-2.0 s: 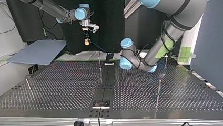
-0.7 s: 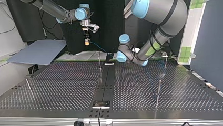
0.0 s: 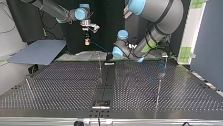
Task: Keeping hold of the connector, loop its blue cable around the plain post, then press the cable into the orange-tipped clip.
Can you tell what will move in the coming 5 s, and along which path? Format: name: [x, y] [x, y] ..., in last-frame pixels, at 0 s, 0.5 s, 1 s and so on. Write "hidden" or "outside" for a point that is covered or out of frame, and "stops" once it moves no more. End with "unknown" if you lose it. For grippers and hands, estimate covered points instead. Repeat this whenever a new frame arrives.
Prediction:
robot's left gripper: [121, 56] [114, 55] [109, 55] [105, 53] [105, 52] [105, 52] [107, 49] [105, 51] [103, 54] [103, 56] [103, 56]
robot's right gripper: [88, 43] [89, 43] [89, 43] [89, 43] [89, 43] [90, 43] [88, 42] [88, 43] [86, 45] [84, 46] [83, 46]

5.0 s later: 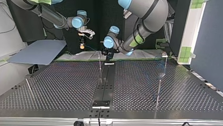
robot's left gripper: [103, 56] [104, 57] [104, 57] [104, 57] [105, 57] [104, 56] [104, 56] [105, 56] [107, 57] [107, 58] [109, 57]
robot's right gripper: [83, 46] [81, 47] [81, 47] [81, 47] [82, 49] [83, 52] [84, 51] [83, 52] stops

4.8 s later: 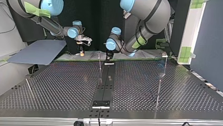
robot's left gripper: [108, 58] [109, 55] [106, 54] [108, 50] [110, 46] [110, 46] [110, 46] [108, 48] [106, 49] [105, 49] [103, 51]
robot's right gripper: [83, 54] [83, 53] [86, 51] [89, 49] [86, 49] [86, 49] [91, 49] [91, 49] [86, 50] [85, 49] [84, 49]

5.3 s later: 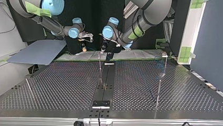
robot's left gripper: [102, 52] [101, 51] [101, 51] [107, 49] [114, 45] [111, 54] [113, 57] [114, 58] [116, 57] [116, 55] [116, 55]
robot's right gripper: [85, 49] [85, 49] [85, 49] [86, 48] [86, 45] [89, 44] [91, 46] [93, 46] stops

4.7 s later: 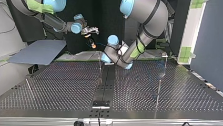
blue cable with connector: [141, 66] [141, 66] [141, 66] [141, 65] [141, 65] [141, 64] [141, 63] [140, 62] [140, 61] [141, 61] [140, 59]
robot's left gripper: [117, 55] [116, 54] [114, 52] [115, 50] [114, 50] [115, 49] [117, 44] [116, 45] [115, 47] [116, 51] [113, 51]
robot's right gripper: [94, 46] [94, 46] [94, 46] [95, 45] [95, 45] [95, 45] [95, 45] [95, 45] [93, 46] [89, 48] [88, 49]

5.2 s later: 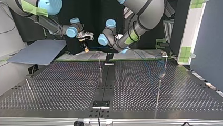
blue cable with connector: [140, 58] [140, 58] [140, 59] [139, 59] [139, 59] [138, 59] [137, 60] [137, 61] [136, 64] [134, 67] [134, 68]
robot's left gripper: [111, 49] [110, 49] [109, 53] [109, 54] [109, 52] [108, 51] [107, 53] [108, 54] [108, 60] [110, 65] [110, 64]
robot's right gripper: [87, 50] [86, 52] [85, 53] [83, 54] [84, 53] [82, 53] [80, 55] [79, 56] [77, 58] [74, 61] [73, 63]

